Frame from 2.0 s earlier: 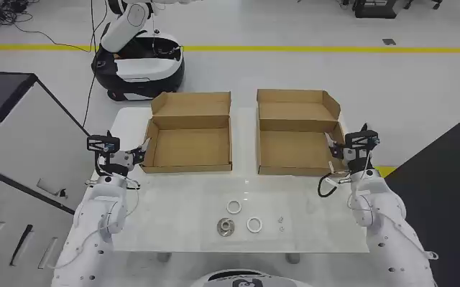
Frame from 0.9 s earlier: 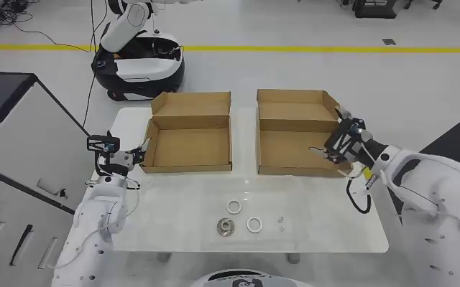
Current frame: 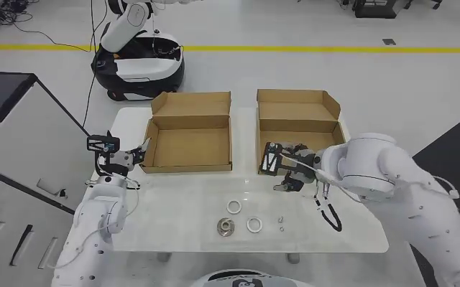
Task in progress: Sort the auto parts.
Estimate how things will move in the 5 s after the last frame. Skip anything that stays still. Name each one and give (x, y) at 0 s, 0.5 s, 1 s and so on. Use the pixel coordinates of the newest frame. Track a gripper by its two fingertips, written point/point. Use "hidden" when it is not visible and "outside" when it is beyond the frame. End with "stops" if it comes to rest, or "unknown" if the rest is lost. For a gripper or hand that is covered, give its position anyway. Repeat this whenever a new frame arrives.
robot's right gripper: (275, 193)/(286, 145) (284, 216)/(289, 168) (280, 226)/(284, 180) (279, 229)/(282, 183) (278, 223)/(280, 197) (279, 224)/(281, 202) (278, 224)/(280, 204) (278, 225)/(280, 206) (278, 224)/(279, 210) (279, 219)/(279, 218) (274, 211)/(274, 210)

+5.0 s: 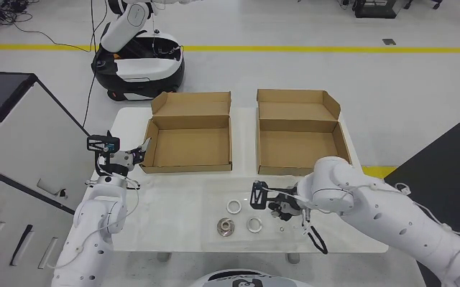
small silver bolt: (274, 215) (259, 207) (265, 201) (270, 195) (275, 189) (285, 183) (291, 181) (292, 171) (302, 170) (323, 165) (347, 159)
robot's right gripper: (274, 211)/(274, 210) (260, 202)/(260, 202) (272, 188)/(272, 187) (276, 183)/(276, 182) (277, 183)/(277, 182) (286, 175)/(286, 174) (293, 171)/(292, 170) (294, 160)/(293, 159) (301, 161)/(301, 160) (326, 155)/(325, 154) (331, 151)/(330, 150)

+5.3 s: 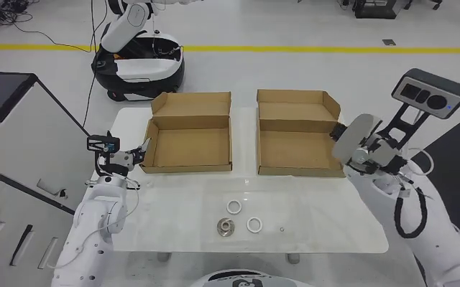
small silver bolt: (361, 155) (324, 159) (324, 158) (345, 153) (309, 142) (276, 122) (297, 131) (303, 136) (310, 141) (313, 147) (313, 151)
robot's right gripper: (356, 143)/(355, 142) (314, 146)/(313, 145) (337, 156)/(335, 156) (324, 142)/(323, 142) (324, 141)/(322, 141) (276, 127)/(276, 127) (302, 126)/(302, 126) (301, 138)/(302, 138) (319, 138)/(319, 138) (314, 142)/(314, 142) (313, 151)/(313, 151)

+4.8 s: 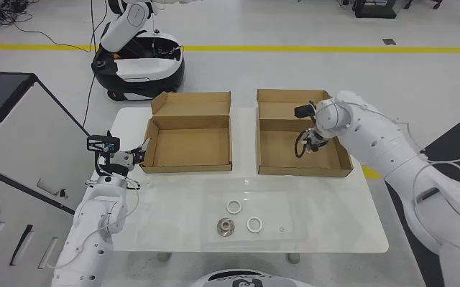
small silver bolt: (309, 150) (318, 152) (318, 152) (319, 151) (319, 151) hidden hidden hidden hidden hidden (319, 151)
robot's right gripper: (310, 148)/(311, 148) (320, 150)/(321, 150) (319, 151)/(321, 151) (304, 146)/(340, 137) (293, 141)/(330, 125) (279, 167)/(305, 137) (275, 190)/(289, 151) (273, 214)/(285, 169) (269, 219)/(283, 176) (272, 227)/(285, 183) (272, 229)/(284, 186)

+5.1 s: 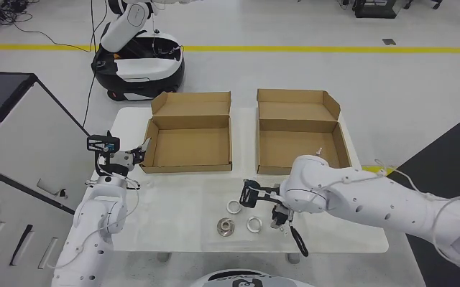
robot's right gripper: (274, 231)/(284, 187) (287, 237)/(285, 192) (287, 231)/(285, 207) (283, 234)/(282, 211) (283, 236)/(283, 213) (283, 237)/(283, 216) (284, 237)/(285, 218) (284, 235)/(284, 221) (283, 235)/(284, 221) (280, 235)/(281, 221) (279, 235)/(280, 222)

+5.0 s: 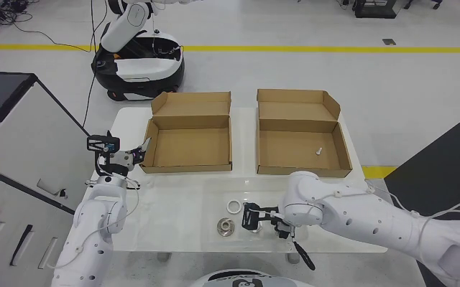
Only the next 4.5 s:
small silver nut: hidden hidden hidden (280, 225) (278, 221) (278, 212) (280, 200) (277, 187) (274, 174) (278, 170)
robot's right gripper: (279, 235)/(280, 222) (281, 236)/(282, 223) (283, 233)/(283, 227) (283, 227)/(283, 226) (279, 218)/(279, 217) (281, 205)/(281, 205) (282, 198)/(282, 197) (273, 185)/(273, 185) (273, 172)/(273, 171) (279, 165)/(278, 164)

